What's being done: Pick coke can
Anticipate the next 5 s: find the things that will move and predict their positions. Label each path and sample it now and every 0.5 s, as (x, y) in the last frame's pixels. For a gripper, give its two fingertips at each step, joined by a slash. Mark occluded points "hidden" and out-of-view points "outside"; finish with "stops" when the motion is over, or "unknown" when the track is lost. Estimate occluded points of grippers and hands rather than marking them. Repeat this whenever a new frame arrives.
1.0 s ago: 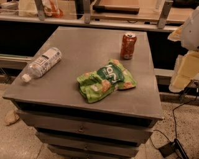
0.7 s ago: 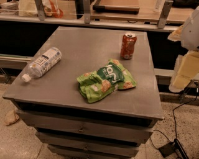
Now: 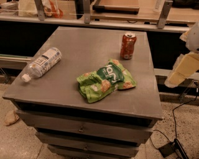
robot gripper: (169, 85)/(169, 77) (166, 78)/(168, 72) (163, 71)/(166, 66) (159, 66)/(163, 61) (157, 65)/(162, 60) (152, 61)/(157, 56) (143, 54)/(149, 50) (139, 54)/(145, 50) (133, 53)/(139, 49) (128, 53)/(134, 48) (123, 52)/(130, 47)

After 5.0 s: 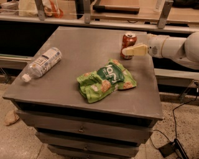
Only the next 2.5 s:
red coke can: (128, 46) (128, 45) (128, 43) (127, 40) (124, 35) (122, 31)
robot gripper: (123, 52)/(130, 47) (123, 49)/(128, 43) (122, 46)/(126, 40) (120, 42)/(124, 36) (117, 36)/(121, 30) (115, 32)/(119, 26)

